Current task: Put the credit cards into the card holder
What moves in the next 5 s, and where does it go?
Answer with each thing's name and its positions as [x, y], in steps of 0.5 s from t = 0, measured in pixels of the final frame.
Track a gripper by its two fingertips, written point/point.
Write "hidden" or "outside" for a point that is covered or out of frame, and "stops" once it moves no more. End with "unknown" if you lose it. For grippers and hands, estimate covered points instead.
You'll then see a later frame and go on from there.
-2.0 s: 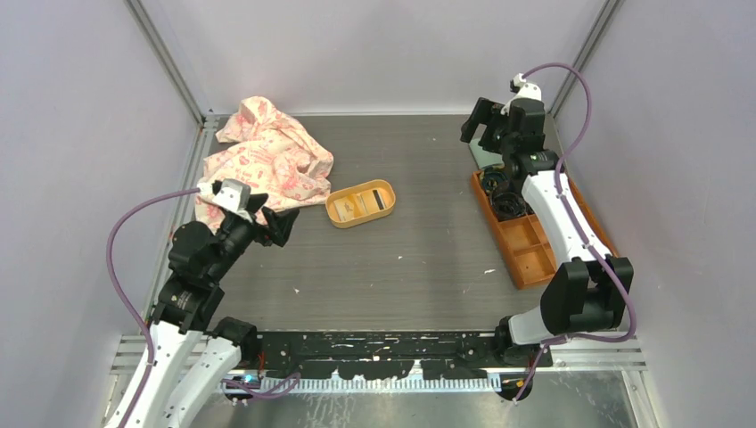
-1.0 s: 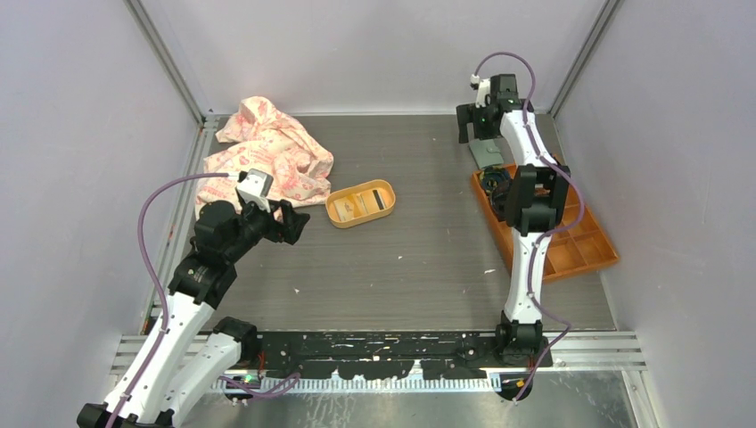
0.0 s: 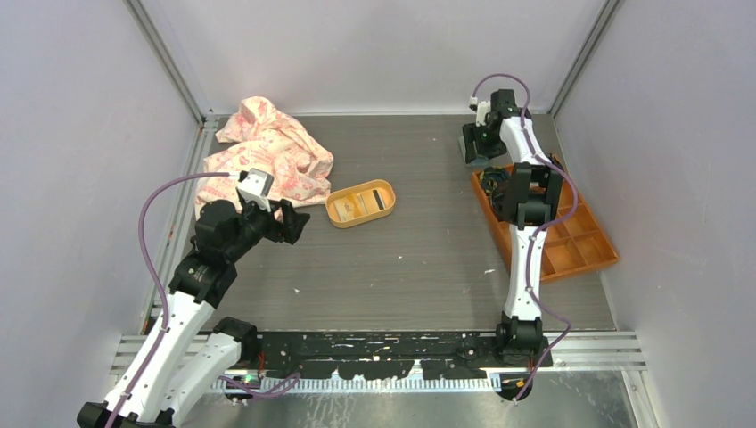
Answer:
green card holder: [475, 148] [446, 160] [418, 214] [411, 241] [410, 257] [410, 264] [410, 264] [409, 266] [407, 270] [405, 271] [406, 277]
robot's left gripper: [282, 204]/[309, 214] [282, 204]/[309, 214] [284, 204]/[310, 214] [303, 211]/[324, 217] [351, 264]/[364, 267] [364, 268]/[376, 269] [378, 259]/[388, 260] [385, 257]/[395, 258] [392, 257]/[393, 257] stops
robot's right gripper: [466, 163]/[484, 159] [443, 168]/[457, 163] [430, 220]/[440, 207] [417, 266]/[423, 234] [407, 264]/[403, 232] [413, 263]/[405, 244] [413, 262]/[409, 250] [412, 261]/[408, 255] [415, 259]/[415, 259] [422, 270]/[415, 259] [412, 274]/[403, 261]

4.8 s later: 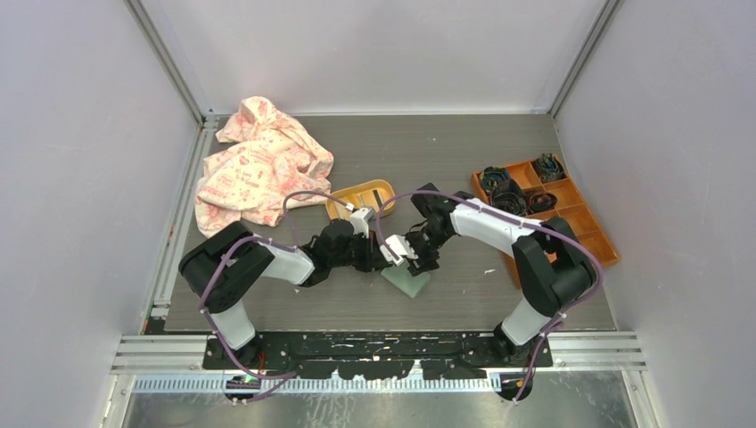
robot's left gripper: [391, 263]/[391, 263] [392, 263]/[392, 263] [390, 262]/[391, 262] [377, 243]/[388, 246] [360, 257]/[374, 258] [358, 270]/[374, 272] [365, 274]/[378, 271] [373, 279]/[386, 276] [382, 283]/[397, 281] [391, 285]/[410, 280] [398, 276]/[419, 268]
robot's right gripper: [413, 275]/[403, 258] [412, 275]/[406, 268] [412, 272]/[411, 271] [421, 265]/[421, 265] [415, 253]/[415, 252] [414, 251]/[414, 251] [413, 252]/[413, 252] [413, 253]/[413, 252] [413, 252]/[413, 252] [410, 252]/[410, 252] [407, 253]/[407, 252]

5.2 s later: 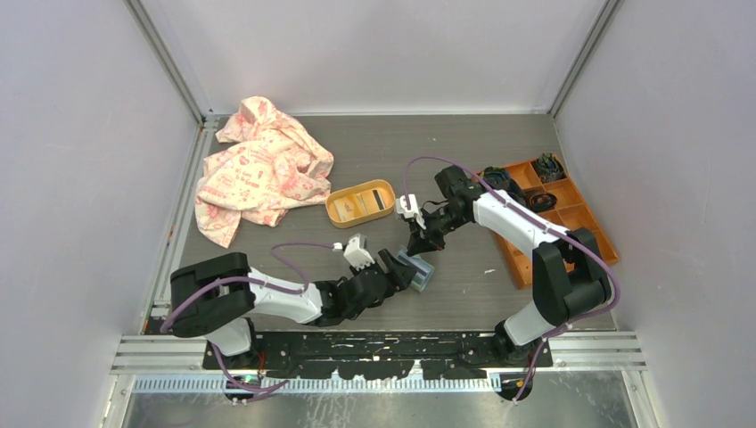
green card holder: [412, 271] [401, 274] stops
robot's left gripper: [395, 276]/[414, 269] [382, 275]/[383, 274] [376, 268]/[377, 268] [374, 268]/[375, 268] [373, 269]/[374, 269] [369, 268]/[378, 268] [367, 268]/[371, 269] [388, 276]/[389, 277] stops
robot's right gripper: [407, 253]/[407, 252] [409, 252]/[409, 252] [414, 252]/[413, 249] [420, 237]/[423, 223] [409, 260]/[410, 258] [385, 268]/[386, 267] [382, 268]/[383, 268] [382, 268]/[383, 267] [397, 249]/[398, 248] [413, 263]/[416, 261] [413, 264]/[418, 261]

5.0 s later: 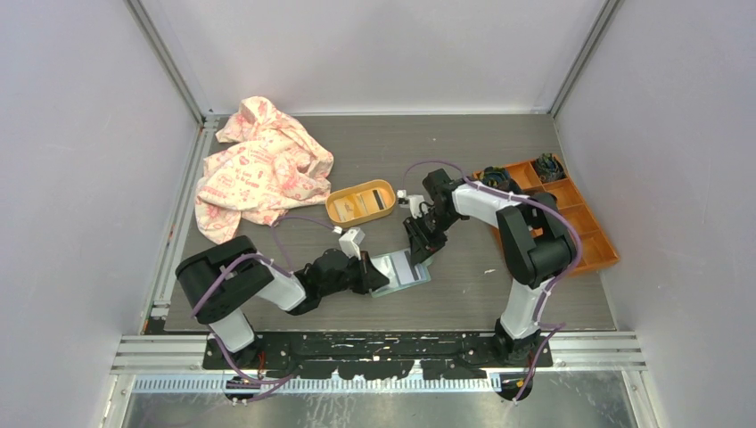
robot's left gripper: [387, 279]/[389, 279] [391, 279]/[393, 279] [391, 278]/[393, 279] [376, 282]/[384, 283] [363, 280]/[372, 281] [356, 274]/[366, 276] [334, 260]/[353, 259] [330, 273]/[343, 272] [343, 277]/[354, 277] [350, 277]/[358, 276] [363, 267]/[370, 267]
robot's right gripper: [412, 264]/[418, 261] [407, 264]/[412, 263] [397, 264]/[401, 264] [389, 263]/[392, 264] [385, 272]/[387, 272] [403, 290]/[401, 266] [392, 284]/[390, 258] [394, 291]/[390, 264] [392, 285]/[392, 263] [394, 277]/[396, 256] [406, 261]/[413, 240]

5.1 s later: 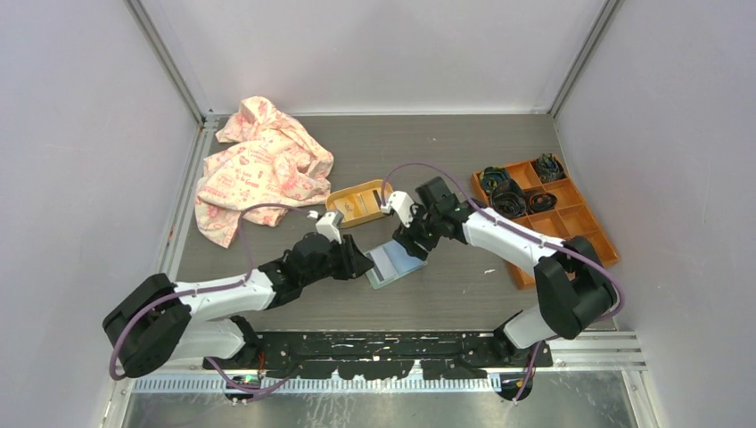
robot's left gripper: [363, 262]/[372, 262] [361, 216]/[380, 212] [372, 172]/[396, 164] [365, 167]/[393, 159] [317, 164]/[337, 157] [311, 195]/[326, 191] [320, 213]/[332, 209] [328, 216]/[333, 214] stops
robot's right gripper: [409, 253]/[418, 234] [407, 236]/[423, 213] [423, 219]/[441, 201] [428, 216]/[447, 199] [406, 183]/[426, 170] [356, 194]/[372, 190] [353, 204]/[367, 201] [349, 204]/[361, 202] [340, 206]/[351, 207] [337, 203]/[344, 206] [339, 209]/[346, 211]

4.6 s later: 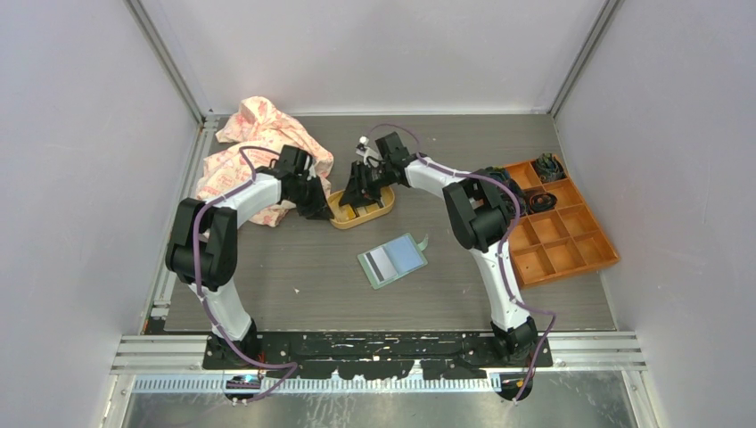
gold credit card with black stripe: [371, 203] [371, 203] [370, 203] [367, 202] [365, 201] [365, 200] [366, 197] [371, 195] [377, 202] [380, 211] [376, 223]
robot's left gripper: [331, 218]/[334, 217] [332, 218]/[336, 216] [332, 218]/[337, 216] [330, 216]/[337, 212] [329, 215]/[338, 211] [328, 215]/[337, 210] [327, 213]/[336, 209] [320, 192]/[329, 190] [310, 187]/[330, 190] [357, 219]/[359, 227] [363, 222]/[364, 225]
robot's right gripper: [339, 205]/[346, 208] [336, 215]/[344, 216] [341, 214]/[344, 215] [349, 207]/[350, 208] [350, 204]/[353, 205] [353, 202]/[355, 203] [360, 202]/[360, 202] [370, 186]/[370, 187] [376, 182]/[377, 182] [376, 217]/[376, 217] [371, 233]/[371, 233]

